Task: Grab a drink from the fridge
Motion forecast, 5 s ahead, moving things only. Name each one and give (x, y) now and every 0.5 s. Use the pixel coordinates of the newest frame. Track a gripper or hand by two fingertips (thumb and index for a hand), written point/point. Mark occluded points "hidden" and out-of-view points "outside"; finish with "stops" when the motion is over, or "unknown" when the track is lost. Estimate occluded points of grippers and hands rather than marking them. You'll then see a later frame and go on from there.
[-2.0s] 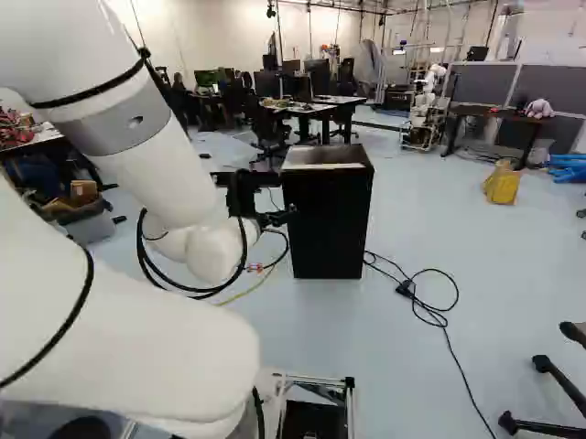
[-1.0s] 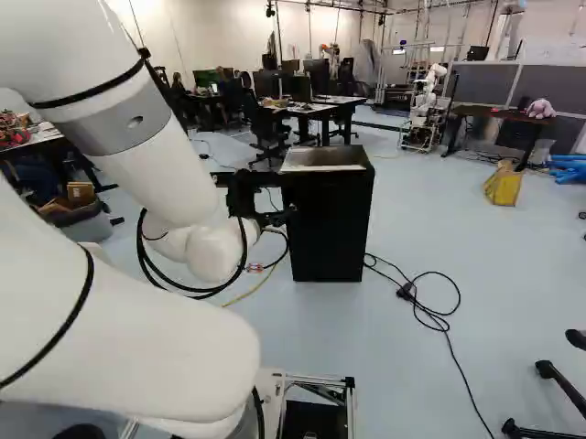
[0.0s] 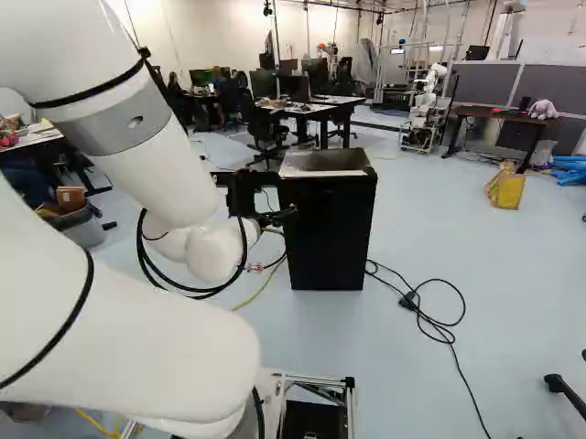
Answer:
black mini fridge door: (327, 234) (329, 238) (331, 241) (334, 245) (337, 249) (340, 253) (344, 256) stops

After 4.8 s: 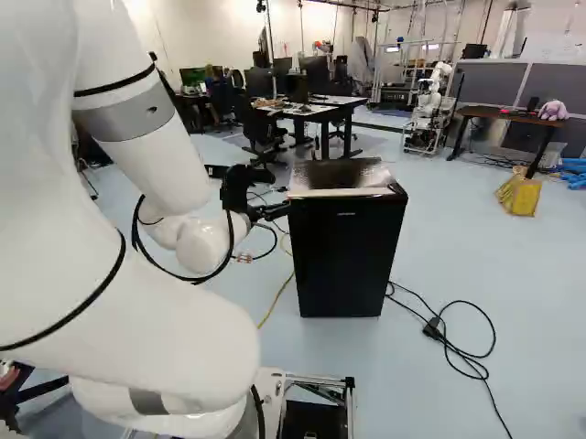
black gripper with orange fingertips: (251, 192)/(291, 204) (250, 197)/(290, 209) (252, 202)/(291, 215) (254, 207)/(291, 219) (258, 210)/(292, 222) (264, 210)/(295, 223) (270, 206)/(298, 220) (275, 202)/(301, 218) (278, 200)/(303, 217) (282, 201)/(304, 219) (284, 203)/(306, 220)
human hand on the left: (2, 368)/(17, 369) (8, 365)/(27, 375) (10, 367)/(29, 378) stops

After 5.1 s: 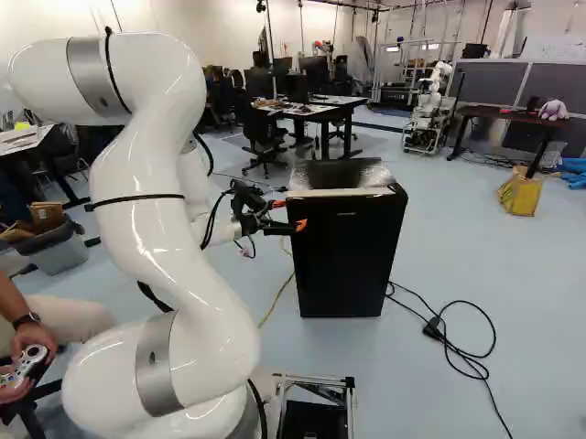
black mini fridge door: (344, 256) (344, 256) (344, 256) (345, 260) (346, 264) (347, 268) (349, 270) (351, 274) (353, 277) (358, 282) (365, 286)
black gripper with orange fingertips: (285, 203)/(307, 220) (286, 203)/(308, 222) (287, 204)/(309, 223) (289, 209)/(309, 228) (291, 213)/(310, 234) (293, 218)/(311, 239) (298, 222)/(316, 244) (305, 228)/(323, 253) (314, 234)/(331, 263) (330, 243)/(341, 279) (348, 255)/(352, 297)

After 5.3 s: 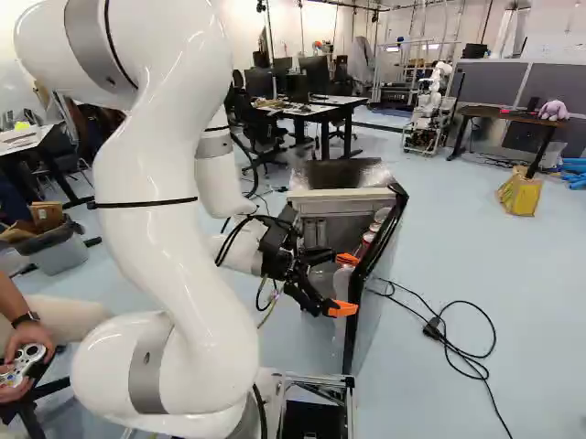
black mini fridge door: (371, 288) (383, 291) (396, 294) (408, 296) (419, 296) stops
red soda can: (368, 247) (377, 251) (386, 254) (396, 257) (405, 259) stops
black gripper with orange fingertips: (360, 262)/(358, 309) (384, 269)/(374, 317) (409, 275)/(389, 324) (434, 281)/(406, 331) (458, 286)/(424, 335) (445, 282)/(419, 334) (419, 270)/(413, 323) (388, 253)/(402, 298) (359, 240)/(385, 272) (339, 235)/(369, 258) (320, 238)/(355, 255)

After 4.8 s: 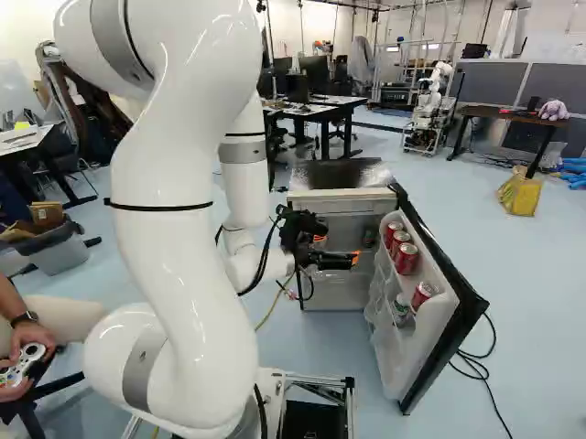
black gripper with orange fingertips: (326, 237)/(359, 254) (312, 241)/(348, 255) (317, 241)/(350, 255) (328, 239)/(360, 256) (346, 240)/(374, 260) (361, 242)/(384, 267) (372, 246)/(390, 275) (375, 245)/(392, 275) (381, 243)/(396, 275) (391, 243)/(405, 276) (395, 243)/(407, 276)
human hand on the left: (15, 362)/(28, 378) (16, 364)/(29, 378) (16, 366)/(30, 378) (16, 366)/(30, 378) (15, 366)/(32, 377) (16, 366)/(35, 377) (19, 365)/(40, 376) (25, 365)/(46, 377) (32, 368)/(55, 378) (34, 366)/(60, 376) (34, 362)/(60, 373)
human hand on the right: (15, 359)/(47, 359) (16, 359)/(48, 359) (19, 358)/(48, 358) (19, 358)/(49, 358) (20, 358)/(50, 357) (22, 357)/(51, 356) (23, 356)/(52, 355) (27, 360)/(60, 354) (33, 364)/(68, 355) (37, 355)/(70, 353) (31, 353)/(69, 350)

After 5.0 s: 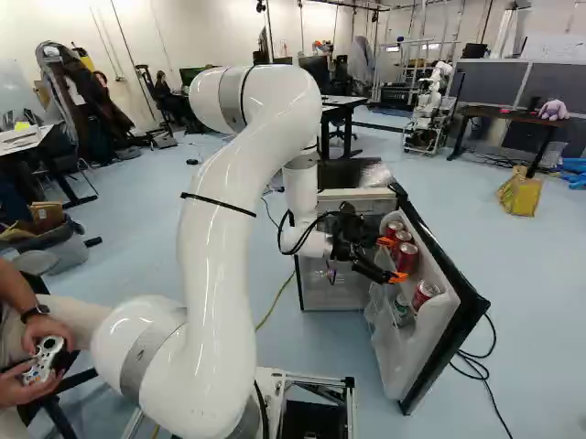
black gripper with orange fingertips: (395, 243)/(407, 276) (397, 244)/(411, 277) (400, 247)/(415, 282) (401, 248)/(418, 283) (400, 247)/(418, 280) (401, 248)/(418, 278) (403, 251)/(418, 275) (406, 254)/(418, 271) stops
human hand on the left: (34, 362)/(60, 373) (32, 361)/(60, 371) (31, 361)/(60, 370) (31, 361)/(60, 370) (32, 361)/(60, 370) (32, 360)/(60, 370) (32, 360)/(60, 370) (31, 361)/(60, 370) (31, 364)/(61, 370) (31, 378)/(64, 369) (31, 378)/(65, 369)
human hand on the right: (31, 353)/(69, 350) (27, 353)/(68, 350) (30, 352)/(68, 349) (34, 348)/(68, 349) (38, 344)/(68, 349) (41, 341)/(69, 348) (40, 340)/(69, 348) (34, 348)/(69, 348) stops

